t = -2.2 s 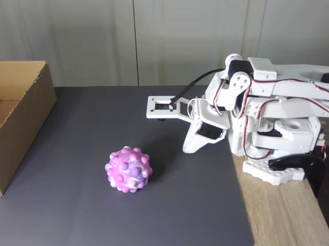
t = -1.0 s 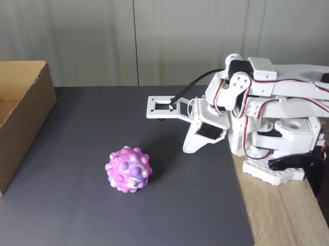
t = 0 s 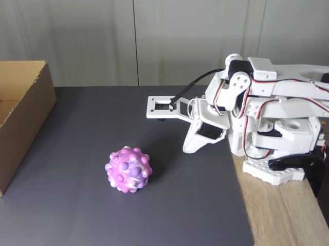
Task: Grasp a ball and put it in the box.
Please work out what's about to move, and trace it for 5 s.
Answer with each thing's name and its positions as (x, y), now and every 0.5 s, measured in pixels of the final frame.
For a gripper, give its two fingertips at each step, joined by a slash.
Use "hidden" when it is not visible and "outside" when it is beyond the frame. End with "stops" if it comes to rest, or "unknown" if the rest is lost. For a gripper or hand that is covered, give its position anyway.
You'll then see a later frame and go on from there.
gripper: (115, 88)/(115, 88) (115, 88)/(115, 88) (115, 88)/(115, 88) (116, 86)/(116, 86) (116, 80)/(117, 82) (107, 43)/(108, 49) (59, 23)/(60, 27) (45, 40)/(52, 64) (39, 65)/(56, 108) (34, 94)/(54, 128) (31, 98)/(44, 118)

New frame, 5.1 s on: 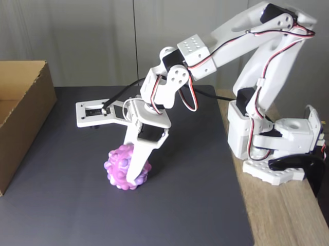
pink and purple bumpy ball: (127, 167) (95, 120) (52, 58) (23, 42) (0, 29) hidden hidden hidden hidden hidden hidden
gripper: (31, 97)/(43, 117) (10, 24)/(17, 46) outside outside outside outside outside outside outside outside outside

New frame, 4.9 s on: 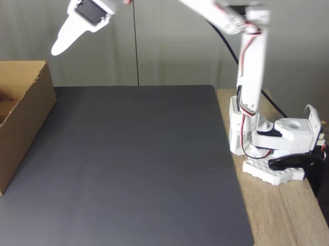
gripper: outside outside outside outside/(107, 6) (116, 3)/(113, 23) (113, 33)/(113, 34) (114, 73)/(114, 73) (116, 84)/(116, 84) stops

